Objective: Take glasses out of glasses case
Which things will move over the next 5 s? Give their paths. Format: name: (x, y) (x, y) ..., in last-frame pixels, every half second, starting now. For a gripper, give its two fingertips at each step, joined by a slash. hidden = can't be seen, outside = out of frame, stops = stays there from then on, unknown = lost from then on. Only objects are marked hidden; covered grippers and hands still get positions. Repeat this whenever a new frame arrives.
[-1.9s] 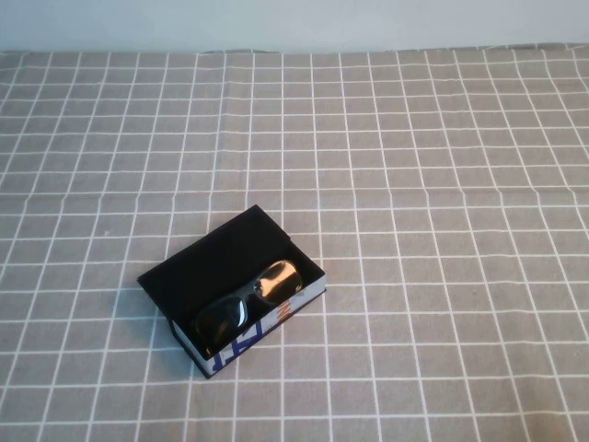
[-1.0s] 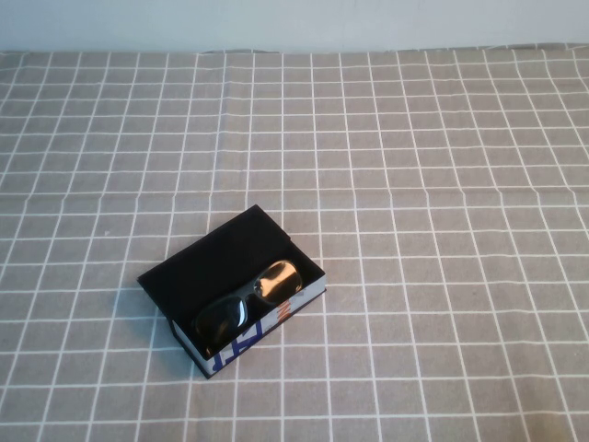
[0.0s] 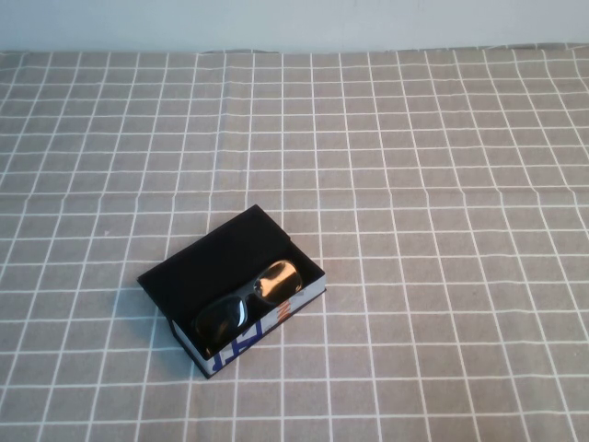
black sunglasses: (248, 302) (248, 302) (248, 302) (248, 307) (248, 310) (248, 313) (248, 313) (248, 313) (247, 307) (244, 285) (229, 193)
black glasses case with patterned sides: (232, 289) (232, 289) (232, 289) (233, 294) (233, 297) (234, 300) (234, 300) (234, 300) (234, 296) (242, 288) (240, 278)
robot's right gripper: outside outside (417, 253)/(417, 253) (296, 288)/(296, 288) (279, 309)/(272, 285) (247, 300)/(236, 277) (249, 307)/(236, 285) (254, 312)/(242, 291) (258, 303)/(256, 299) (254, 284)/(252, 282) (229, 198)/(229, 196)

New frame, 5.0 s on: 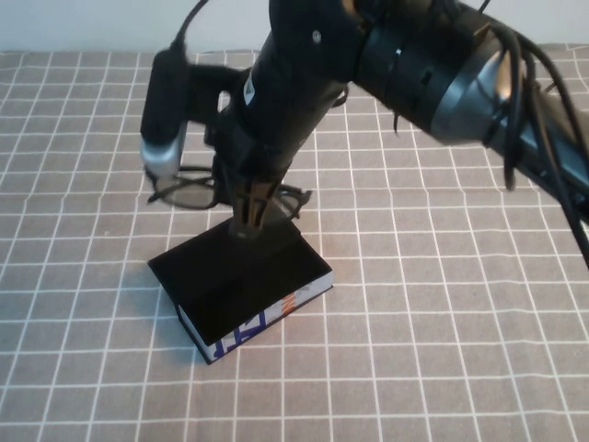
black sunglasses: (229, 193) (291, 153) (431, 216) (440, 309) (435, 316) (432, 320) stops
robot's right gripper: (229, 198)/(229, 196) (286, 152)/(288, 150) (424, 207)/(426, 206) (431, 296)/(434, 296) (431, 306)/(435, 306) (444, 318)/(470, 318) (516, 329)/(517, 329) outside outside outside outside

